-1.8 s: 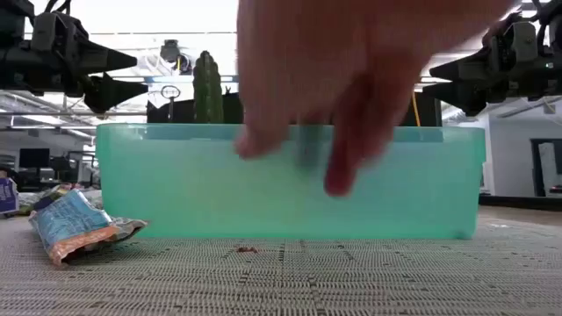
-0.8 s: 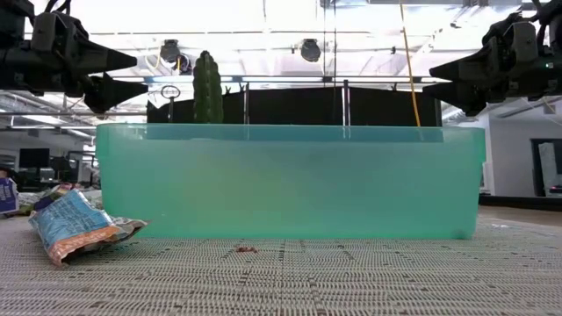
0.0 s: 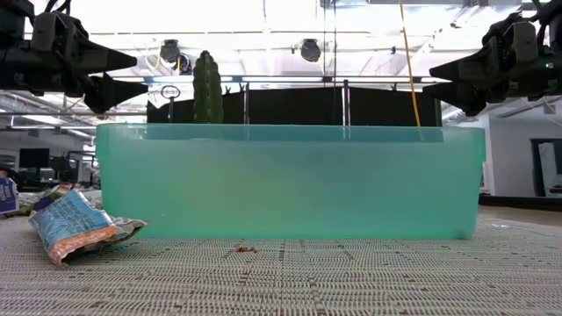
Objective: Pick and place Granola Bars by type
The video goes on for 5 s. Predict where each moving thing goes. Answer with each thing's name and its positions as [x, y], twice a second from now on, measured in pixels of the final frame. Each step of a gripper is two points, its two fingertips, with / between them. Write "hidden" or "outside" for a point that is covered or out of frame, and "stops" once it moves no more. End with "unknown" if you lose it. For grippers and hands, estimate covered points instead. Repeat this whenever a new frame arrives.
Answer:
left gripper: [137, 61]/[148, 88] [137, 61]/[148, 88] [135, 50]/[147, 83] [134, 44]/[147, 80] outside outside outside outside [168, 77]/[146, 71] [159, 83]/[138, 81] [157, 103]/[136, 101]

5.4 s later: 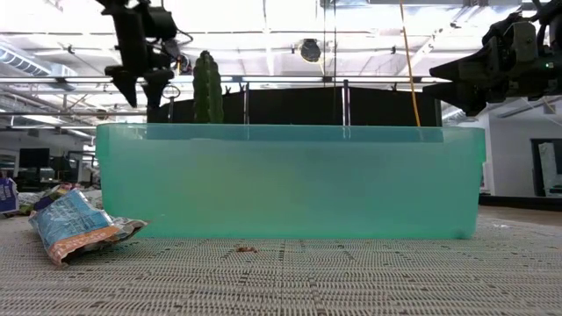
left gripper: [155, 110]/[134, 108] [154, 135]/[132, 133] [155, 153]/[131, 152] [157, 169]/[132, 168] [160, 185]/[135, 184] [161, 194]/[135, 193] [159, 197]/[134, 196] [158, 197]/[135, 197] [155, 197]/[139, 197] [151, 197]/[147, 197] [149, 189]/[145, 189]

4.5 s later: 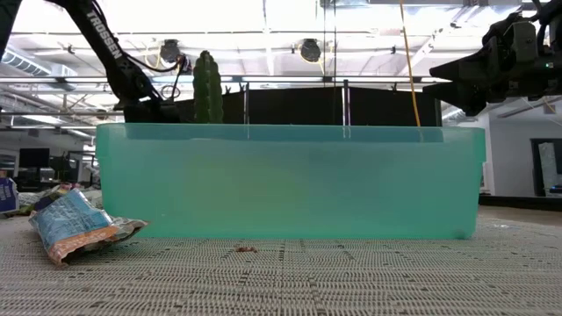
brown and silver granola bar: hidden hidden hidden hidden hidden [147, 118] [142, 90] [143, 23] hidden hidden hidden
left gripper: [151, 197]/[147, 197] [149, 189]/[145, 189] [147, 181]/[143, 181] [145, 173]/[140, 173] [148, 152]/[144, 152] [150, 120]/[146, 121] [152, 90]/[148, 92] [153, 20]/[149, 22] outside outside outside

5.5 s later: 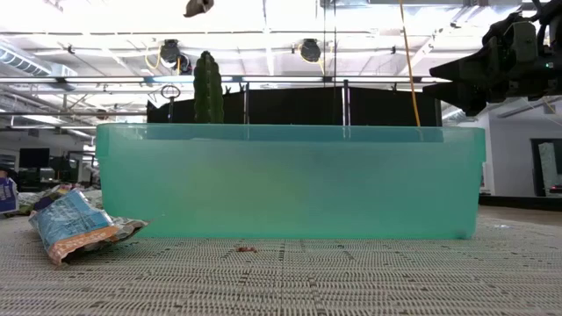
brown and silver granola bar: [199, 5] [196, 43] [193, 82] [191, 104] hidden hidden hidden hidden hidden hidden hidden
left gripper: [206, 3]/[202, 4] [205, 42]/[201, 43] [204, 82]/[200, 83] [200, 126]/[196, 126] [191, 165]/[187, 165] [187, 185]/[183, 185] [193, 194]/[176, 191] [203, 183]/[177, 180] [213, 154]/[185, 155] [221, 75]/[198, 89] [217, 7]/[206, 32]

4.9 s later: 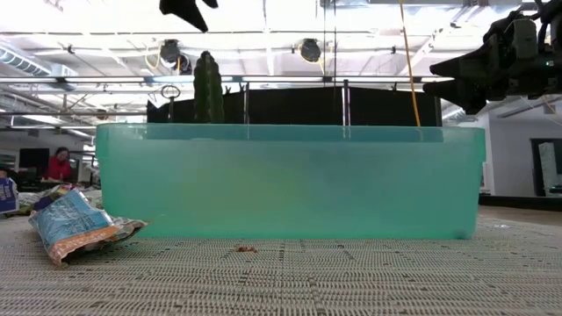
left gripper: [217, 7]/[206, 32] outside outside outside outside [13, 0]/[109, 47] [10, 24]/[111, 54] [5, 65]/[114, 67] [0, 105]/[117, 79] [0, 177]/[99, 126] [3, 218]/[109, 150]

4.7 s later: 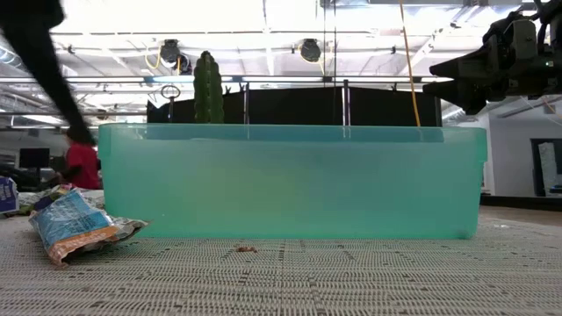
blue and orange granola bar: [81, 226] [81, 226] [81, 226] [81, 226] [80, 227] [87, 187] [100, 126] hidden hidden hidden [255, 55]
left gripper: [0, 206]/[92, 145] [5, 225]/[120, 154] [28, 243]/[140, 169] [43, 250]/[138, 187] [49, 245]/[105, 209] [71, 193]/[86, 178] [97, 121]/[103, 109] outside outside outside [266, 53]/[262, 53]

